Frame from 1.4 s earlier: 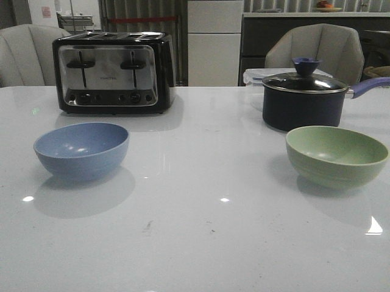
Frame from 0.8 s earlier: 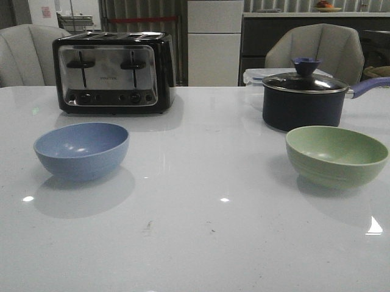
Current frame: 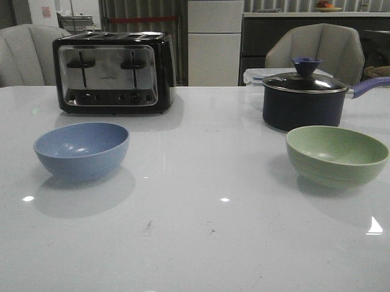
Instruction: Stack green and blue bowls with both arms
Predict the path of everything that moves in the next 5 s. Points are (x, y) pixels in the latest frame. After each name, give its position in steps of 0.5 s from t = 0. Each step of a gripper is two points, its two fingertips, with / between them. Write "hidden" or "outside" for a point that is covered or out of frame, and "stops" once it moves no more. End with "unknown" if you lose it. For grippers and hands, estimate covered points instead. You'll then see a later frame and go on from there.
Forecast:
green bowl: (337, 157) (337, 157) (337, 157) (337, 157) (338, 157) (327, 158) (277, 165) (226, 172) (188, 182) (183, 185) (183, 185)
robot's right gripper: outside outside outside outside outside (356, 161)/(389, 163) (364, 152)/(378, 153) (286, 128)/(298, 128) (219, 182)/(232, 181) (212, 128)/(236, 126) (298, 55)/(326, 52)

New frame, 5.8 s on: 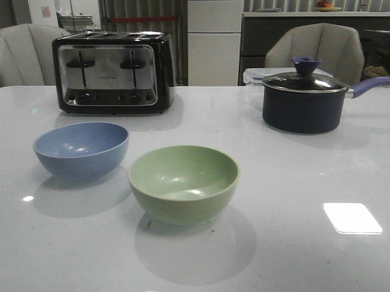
blue bowl: (82, 151) (82, 151) (82, 151) (78, 136) (68, 97) (122, 104) (180, 147) (184, 170) stops
robot's left gripper: outside (3, 119)/(39, 123) (37, 143)/(68, 144) (49, 158)/(60, 158) (37, 98)/(45, 99) (113, 91)/(120, 91) (148, 144)/(155, 145) (145, 164)/(163, 165) (121, 68)/(142, 67) outside outside

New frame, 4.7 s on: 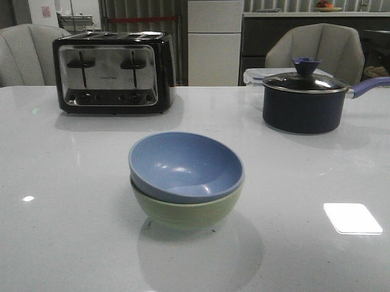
robot's right gripper: (389, 81)/outside outside outside outside outside outside outside outside outside outside outside

